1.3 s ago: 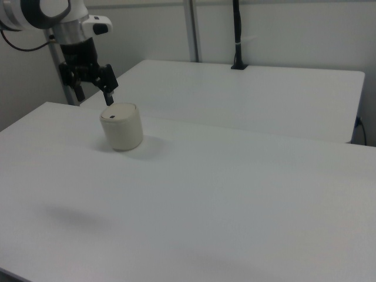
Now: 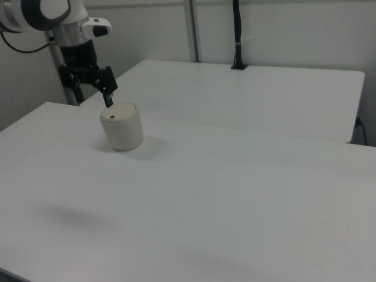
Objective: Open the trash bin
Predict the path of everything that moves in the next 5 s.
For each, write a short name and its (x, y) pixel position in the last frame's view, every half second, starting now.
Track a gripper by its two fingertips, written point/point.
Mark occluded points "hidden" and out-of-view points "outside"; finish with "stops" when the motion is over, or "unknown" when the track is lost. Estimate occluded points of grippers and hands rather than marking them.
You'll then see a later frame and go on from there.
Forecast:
gripper: (109, 106)/(83, 102) (110, 106)/(83, 103) (108, 107)/(91, 106) (106, 98)/(106, 98) (114, 99)/(114, 99) (113, 106)/(113, 106) (113, 114)/(113, 114) (116, 106)/(116, 106) (112, 89)/(108, 84) (94, 95)/(80, 84) (105, 101)/(83, 94)

